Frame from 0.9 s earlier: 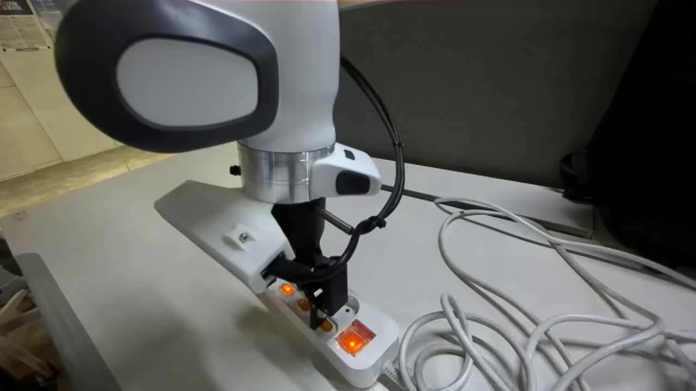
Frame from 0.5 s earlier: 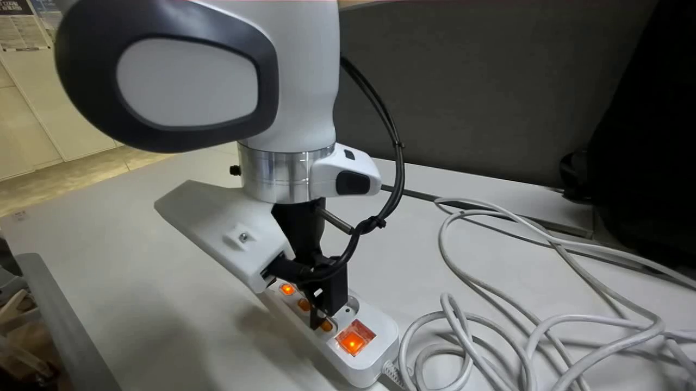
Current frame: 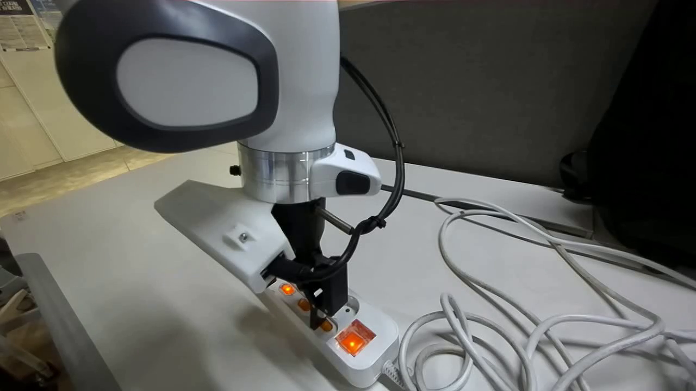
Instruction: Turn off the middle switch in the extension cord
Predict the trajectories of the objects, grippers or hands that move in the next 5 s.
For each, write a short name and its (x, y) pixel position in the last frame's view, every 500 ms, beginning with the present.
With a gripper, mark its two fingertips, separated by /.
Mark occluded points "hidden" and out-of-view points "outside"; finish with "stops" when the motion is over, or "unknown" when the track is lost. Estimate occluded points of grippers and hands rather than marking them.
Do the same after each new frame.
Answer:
black robot gripper: (316, 327)/(312, 323) (316, 326)/(312, 322) (299, 310)/(294, 305) (281, 293)/(275, 288) (272, 282)/(267, 277) (273, 277)/(267, 272) (285, 278)/(279, 273) (290, 288)/(284, 284) (287, 294)/(283, 290) (288, 294)/(283, 289) (293, 291)/(287, 287)

